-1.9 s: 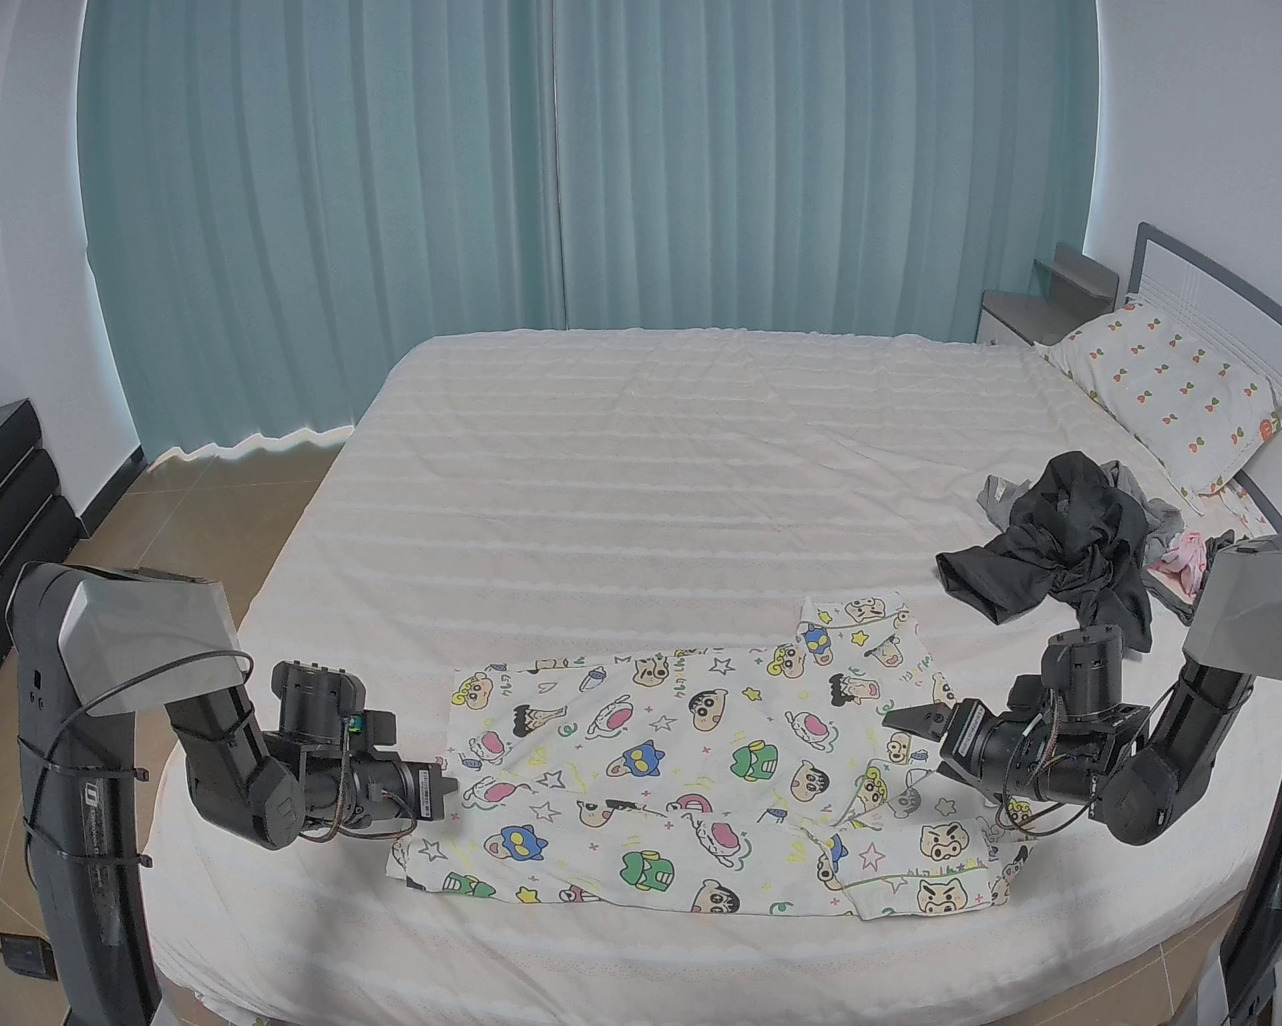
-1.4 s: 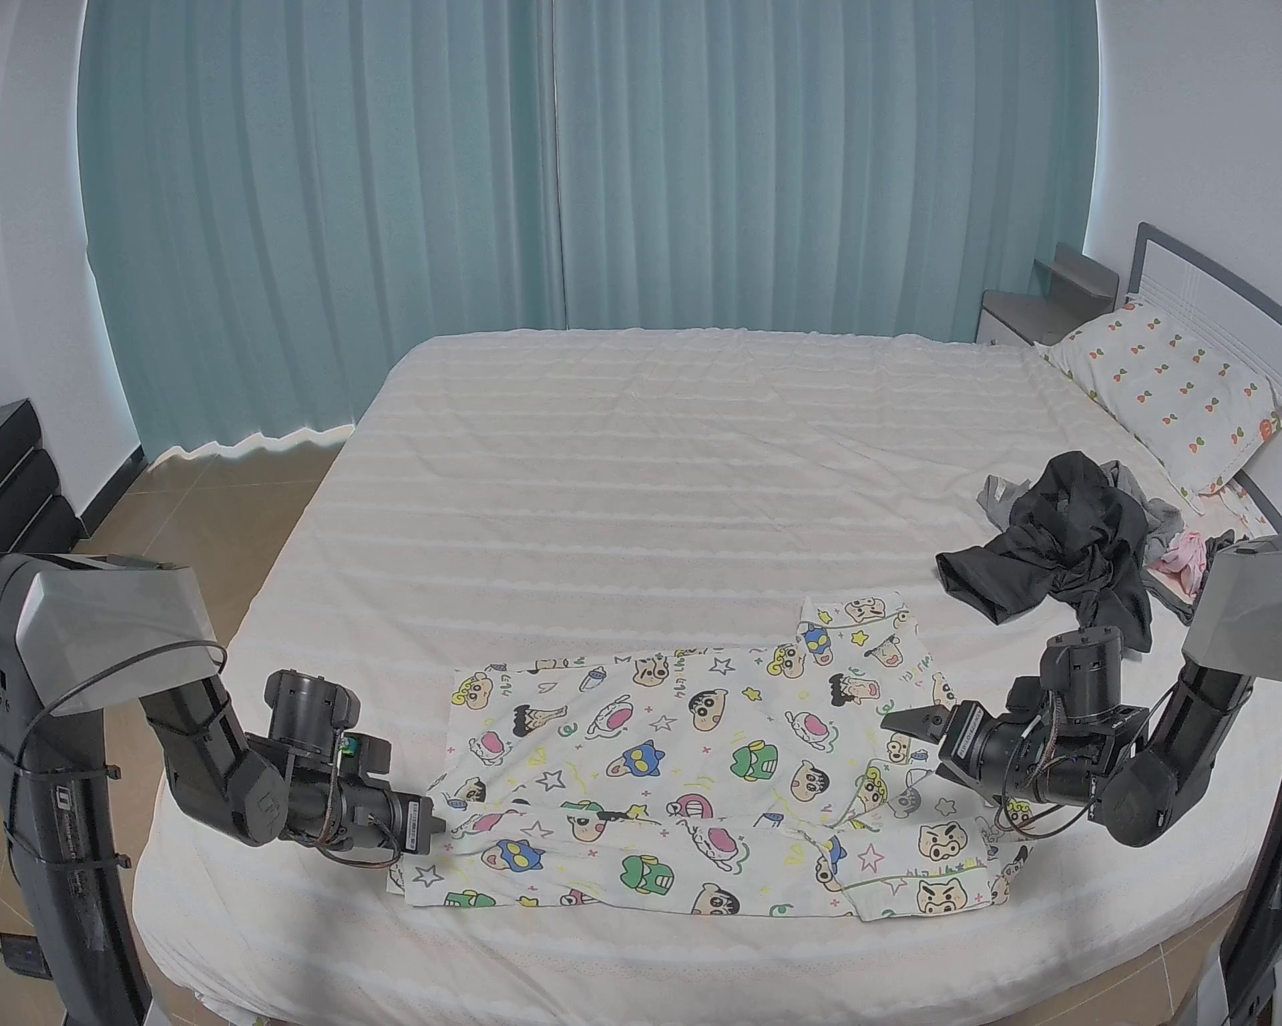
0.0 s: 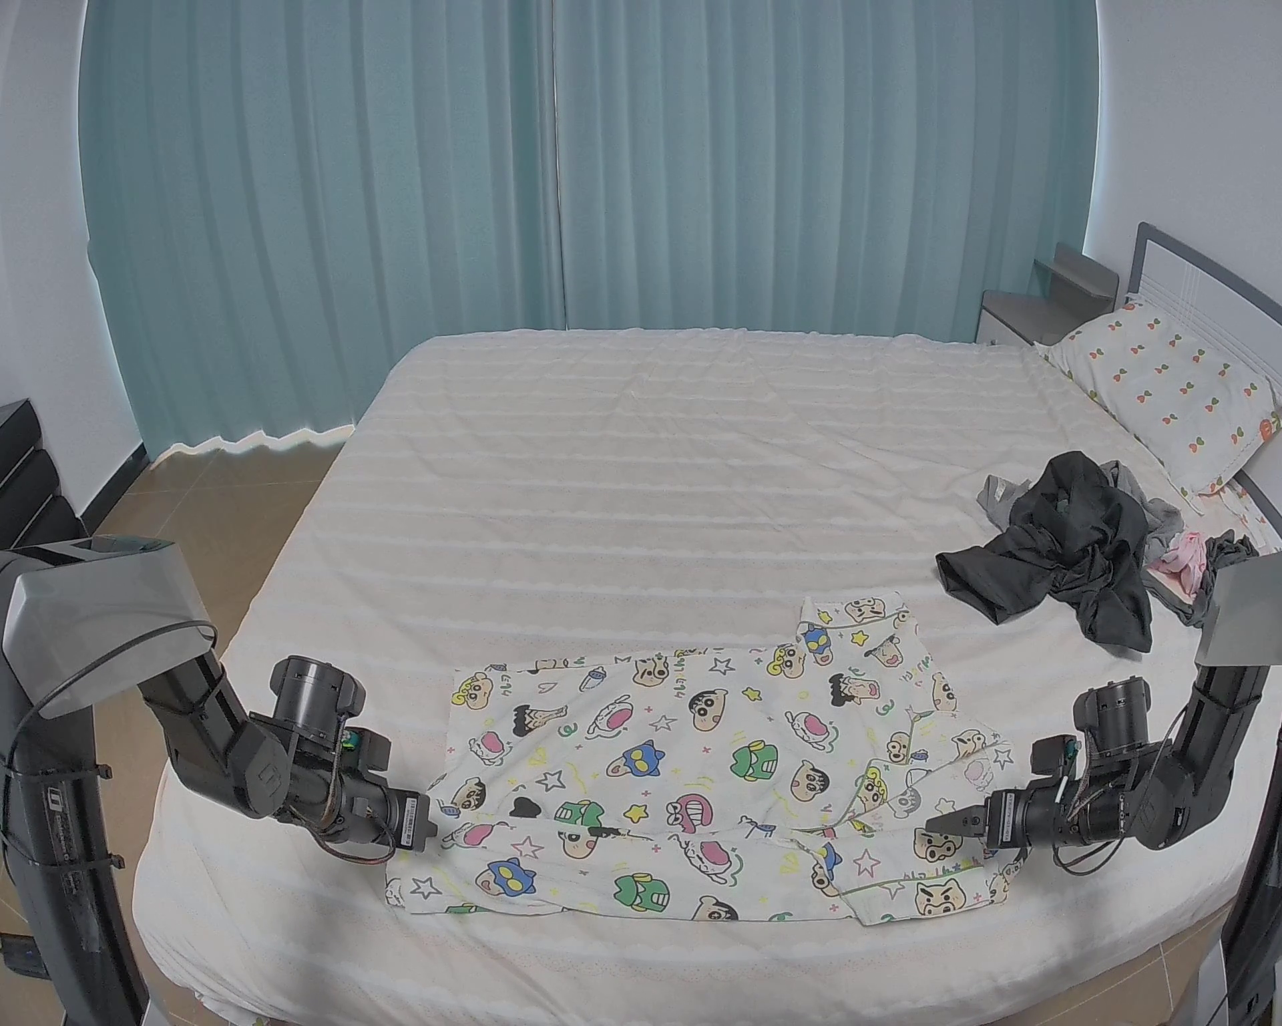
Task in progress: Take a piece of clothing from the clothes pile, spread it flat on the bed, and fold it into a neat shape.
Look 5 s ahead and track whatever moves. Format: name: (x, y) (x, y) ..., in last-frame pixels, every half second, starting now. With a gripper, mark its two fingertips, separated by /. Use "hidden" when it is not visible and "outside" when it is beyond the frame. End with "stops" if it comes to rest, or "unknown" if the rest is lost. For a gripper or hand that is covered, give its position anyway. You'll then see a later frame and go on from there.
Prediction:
white cartoon-print shirt: (713, 780) (714, 780) (715, 779) (713, 777) (713, 777) (713, 776) (714, 785) (715, 799) stops
robot's left gripper: (431, 831)/(434, 832) (431, 832)/(434, 832) (431, 833)/(434, 833) (432, 832)/(435, 832) (430, 824)/(434, 825) (402, 820)/(470, 825) (380, 795)/(458, 779) (392, 753)/(470, 737) (426, 707)/(500, 694) (439, 714)/(512, 703) (466, 715)/(509, 708)
robot's right gripper: (929, 826)/(990, 826) (929, 840)/(967, 838) (950, 832)/(952, 832) (958, 782)/(961, 783) (959, 775)/(961, 776) (932, 772)/(981, 787) (933, 767)/(983, 781) (931, 769)/(981, 783) stops

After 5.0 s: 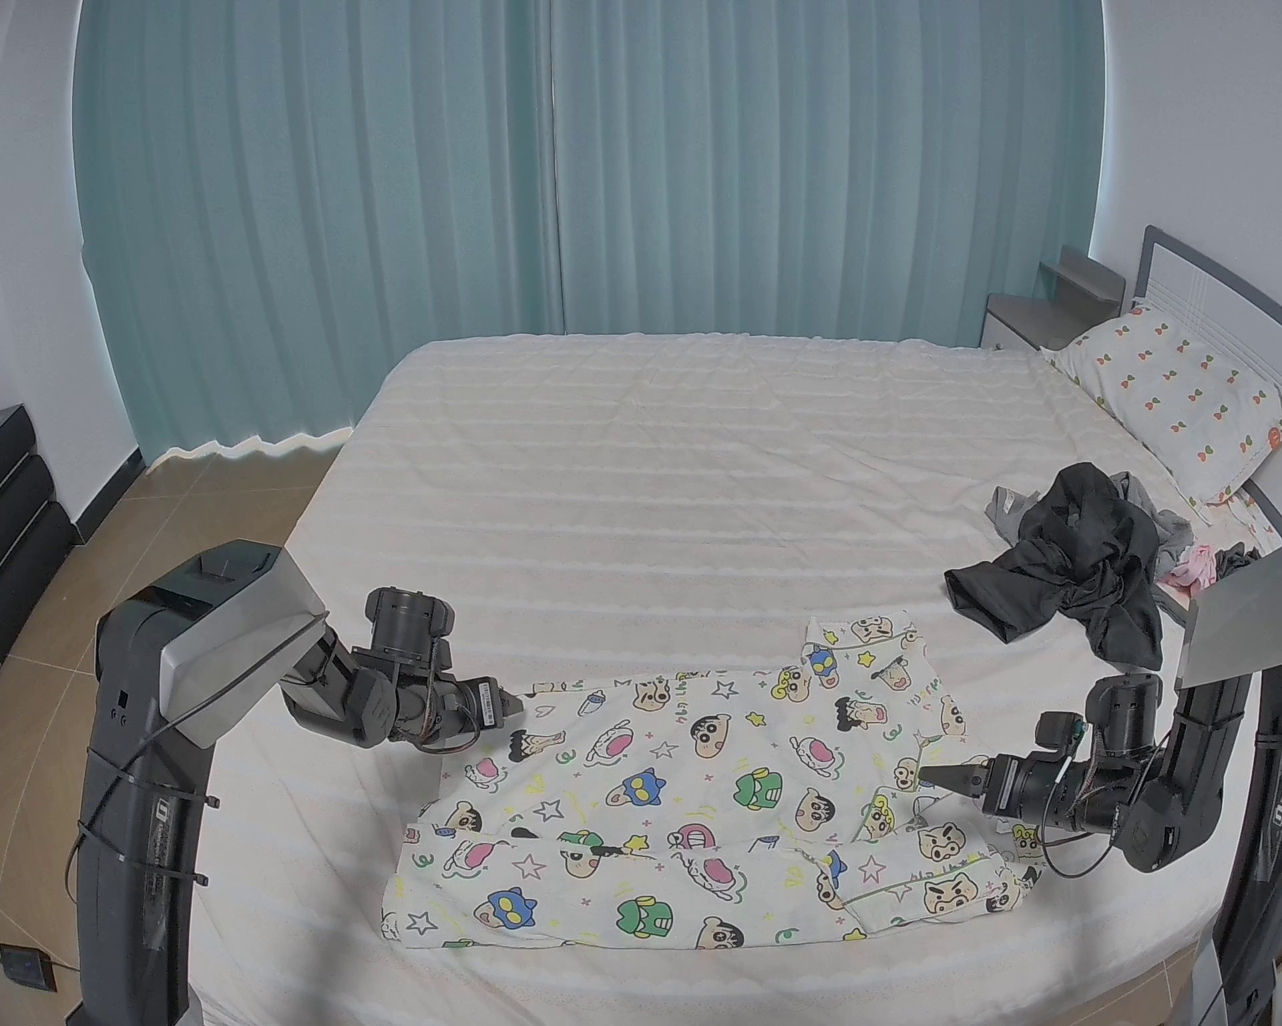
robot's left gripper: (466, 715)/(509, 708) (466, 673)/(469, 672) (462, 675)/(465, 674) (462, 680)/(466, 679) (467, 684)/(470, 683) (466, 684)/(469, 684) (459, 674)/(462, 673) (449, 665)/(452, 664) (444, 663)/(448, 662) (439, 687)/(442, 686) (428, 719)/(432, 718)
robot's right gripper: (923, 768)/(973, 780) (917, 746)/(967, 760) (906, 680)/(959, 703) (878, 648)/(935, 673) (857, 645)/(914, 668) (894, 653)/(897, 654) (905, 633)/(907, 635) (921, 628)/(922, 629) (919, 636)/(920, 638) (932, 650)/(933, 652) (935, 690)/(937, 692)

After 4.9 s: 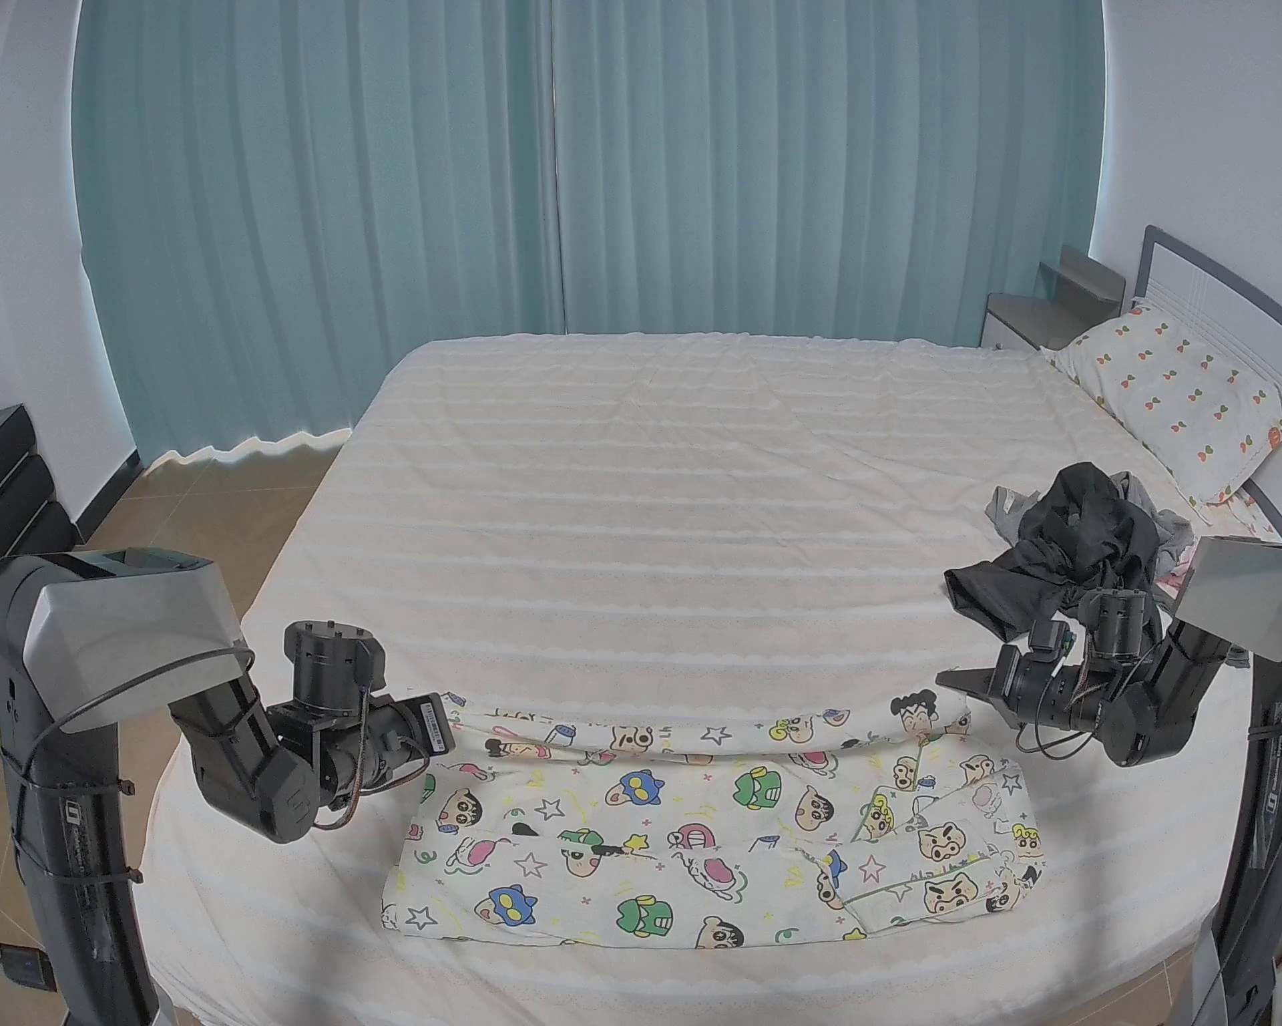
white cartoon-print shirt: (715, 828) (717, 836) (717, 836) (717, 838) (718, 844) (719, 852) stops
robot's left gripper: (429, 716)/(433, 715) (427, 729)/(431, 728) (428, 731)/(431, 730) (427, 736)/(430, 735) (427, 769)/(430, 768) (420, 793)/(423, 793) (424, 826)/(427, 826) (406, 839)/(449, 842) (362, 836)/(434, 816) (370, 798)/(404, 731) (368, 806)/(400, 742)
robot's right gripper: (939, 683)/(940, 685) (905, 680)/(936, 710) (869, 691)/(897, 714) (904, 715)/(905, 716) (922, 757)/(924, 758) (939, 787)/(941, 788) (949, 809)/(951, 809) (936, 817)/(969, 810) (967, 785)/(1013, 780) (897, 742)/(947, 760) (887, 753)/(942, 767)

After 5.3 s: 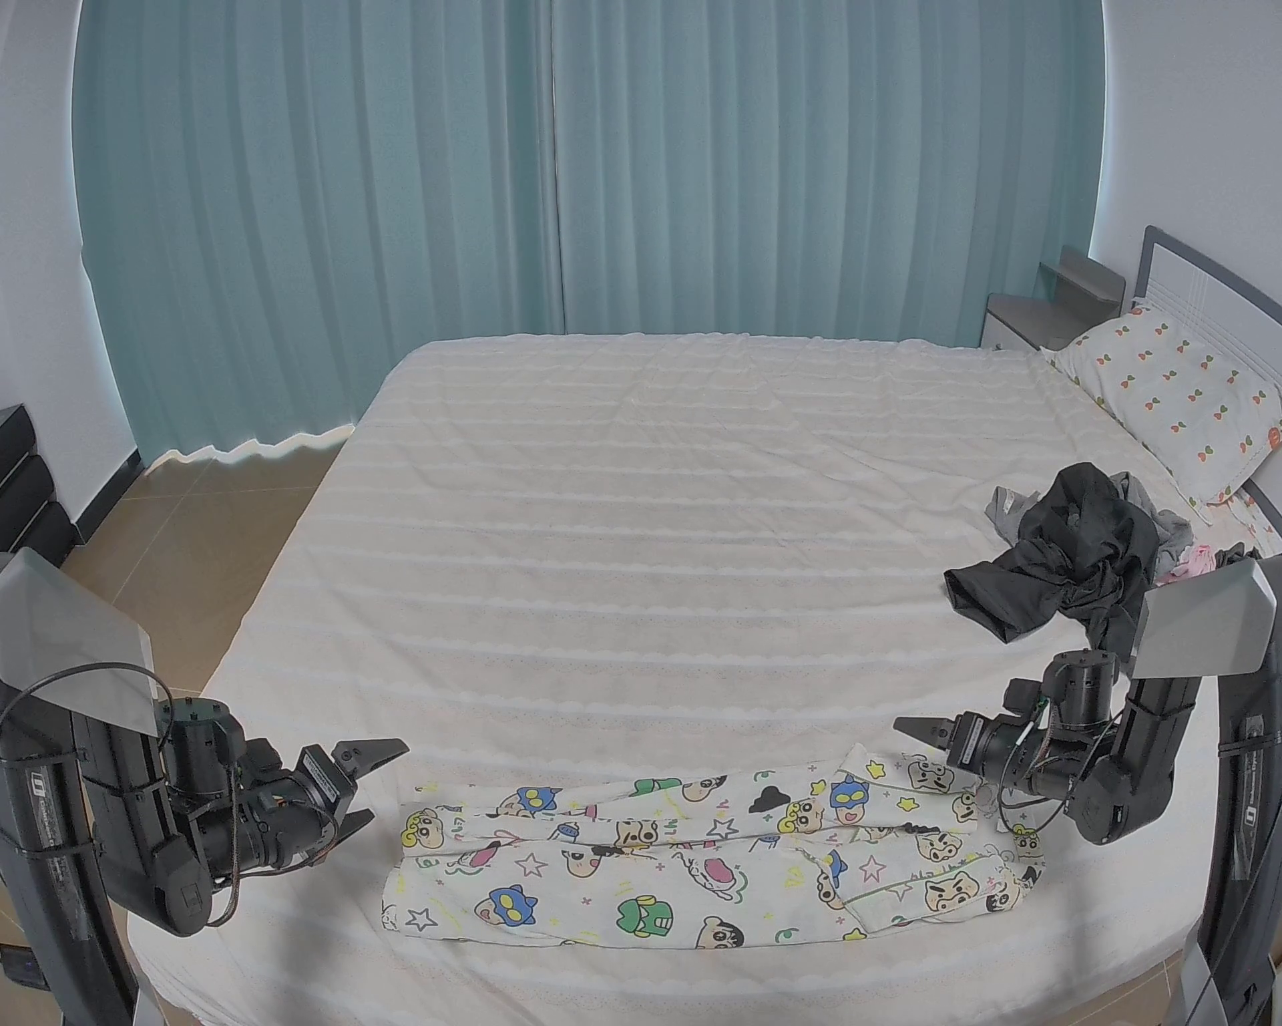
robot's left gripper: (369, 813)/(402, 749) (368, 819)/(404, 758) (369, 821)/(405, 761) (369, 822)/(405, 762) (369, 823)/(405, 762) (368, 823)/(405, 762) (369, 824)/(407, 764) (370, 820)/(410, 763) (390, 804)/(452, 778) (430, 797)/(434, 795) (428, 746)/(431, 745)
robot's right gripper: (904, 721)/(954, 742) (932, 766)/(985, 781) (924, 772)/(978, 786) (947, 778)/(952, 779) (949, 764)/(952, 765) (949, 742)/(952, 743) (949, 734)/(951, 734) (930, 730)/(983, 739) stops

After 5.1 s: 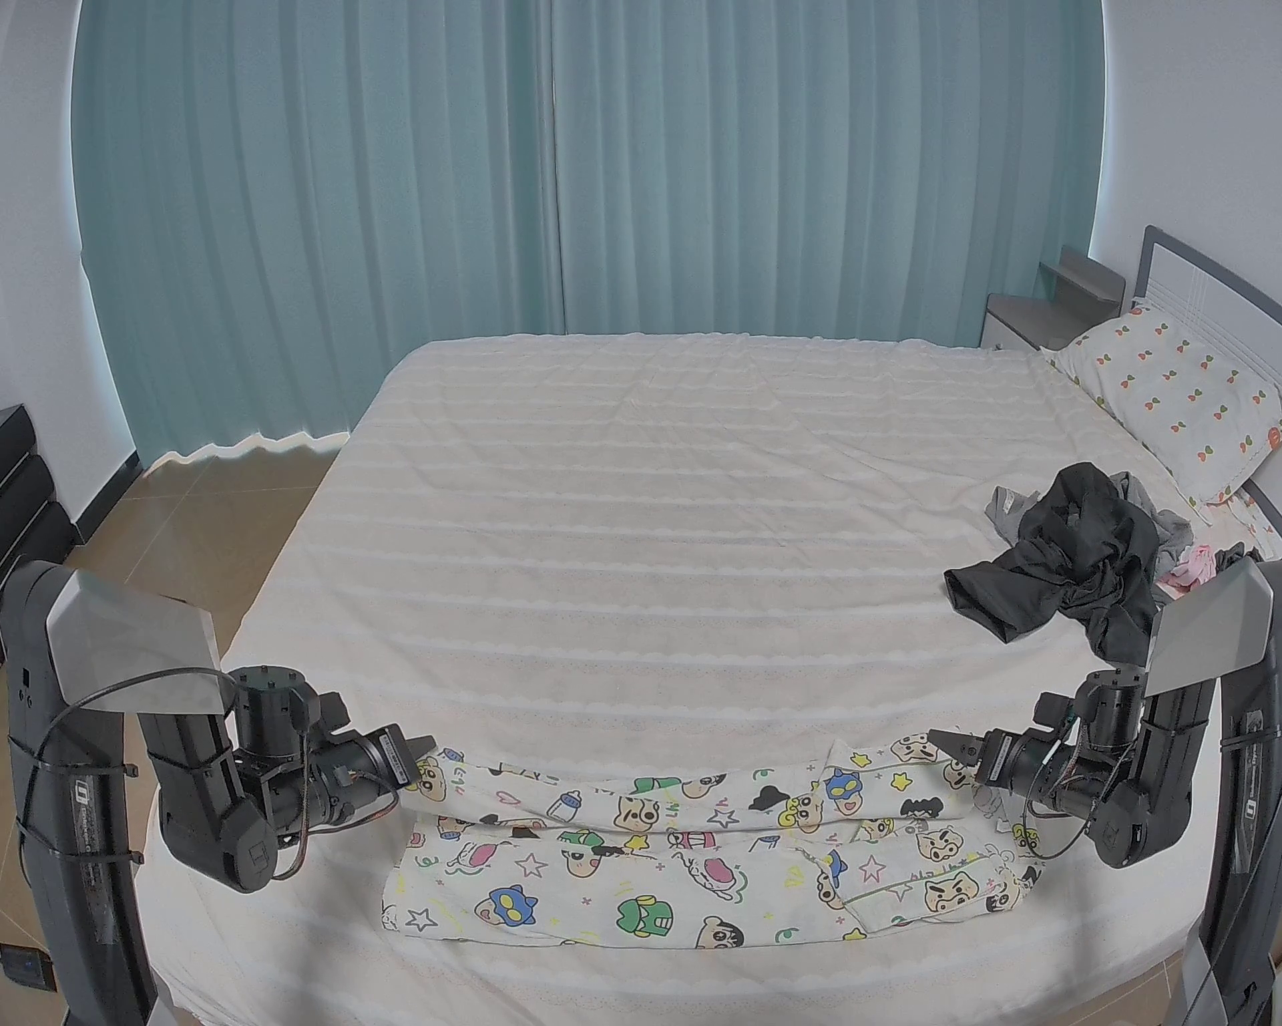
white cartoon-print shirt: (715, 850) (714, 847) (713, 844) (715, 846) (717, 849) (717, 850) (717, 850) (717, 850) (717, 850) (705, 848) (670, 844)
robot's left gripper: (428, 738)/(431, 736) (429, 701)/(431, 700) (422, 714)/(426, 714) (409, 809)/(412, 810) (401, 841)/(425, 847) (346, 842)/(417, 847) (375, 836)/(448, 828) (399, 834)/(480, 839) (400, 839)/(484, 849) (438, 845)/(443, 846) (405, 811)/(410, 811)

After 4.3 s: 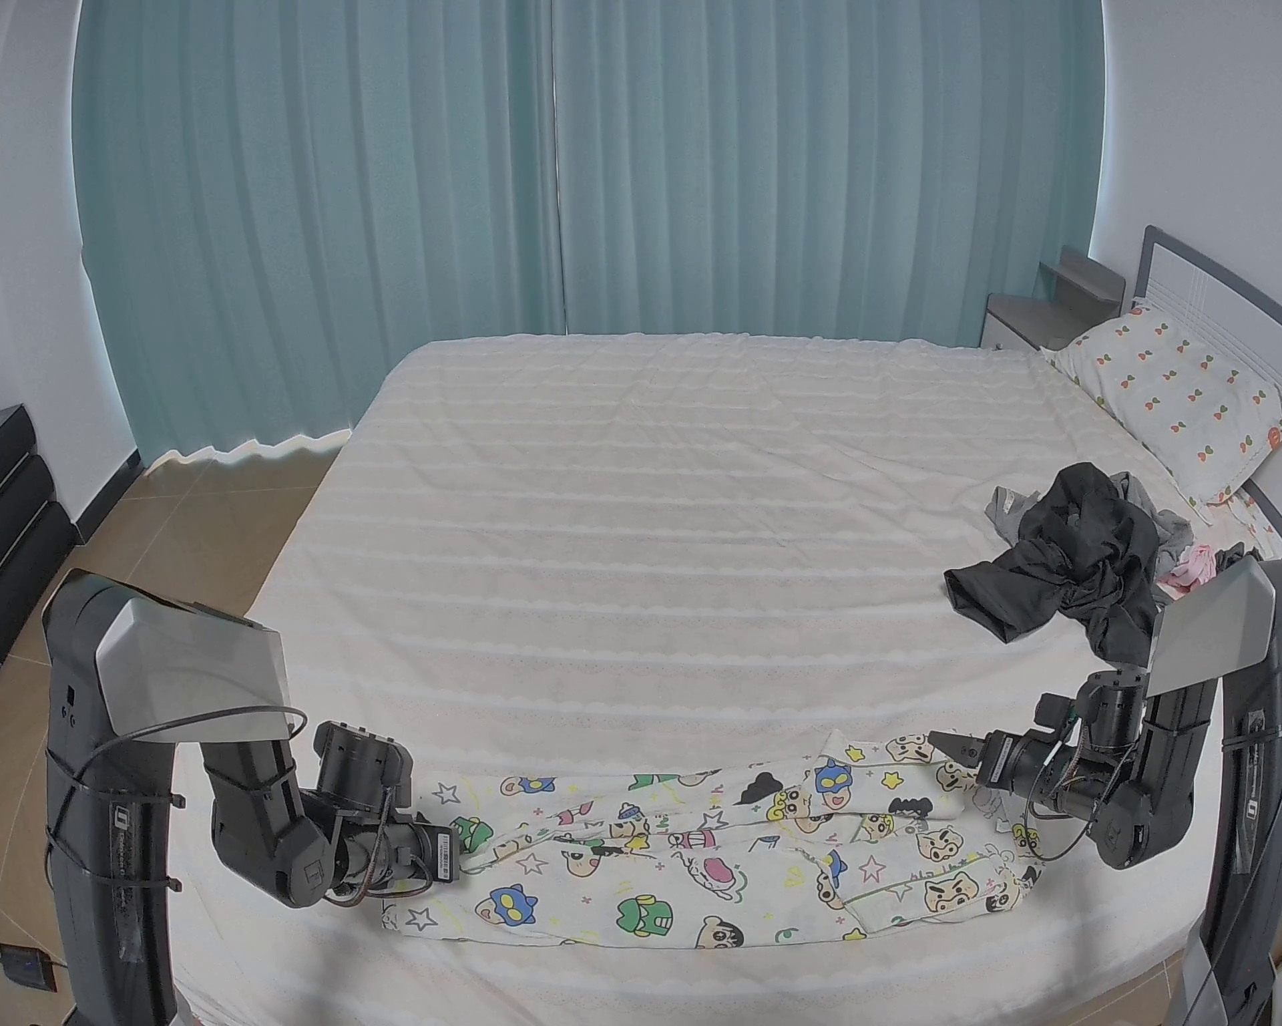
white cartoon-print shirt: (717, 850) (682, 845) (647, 841) (592, 835) (466, 823) (412, 816) (450, 819) (505, 828) (508, 830) (511, 833) (520, 816)
robot's left gripper: (431, 843)/(451, 845) (423, 827)/(428, 827) (373, 795)/(378, 794) (271, 776)/(275, 775) (141, 724)/(144, 723) (152, 702)/(155, 700) (326, 706)/(332, 705) (514, 734)/(521, 733) (547, 757)/(589, 745) (501, 766)/(604, 726) (473, 802)/(551, 739)

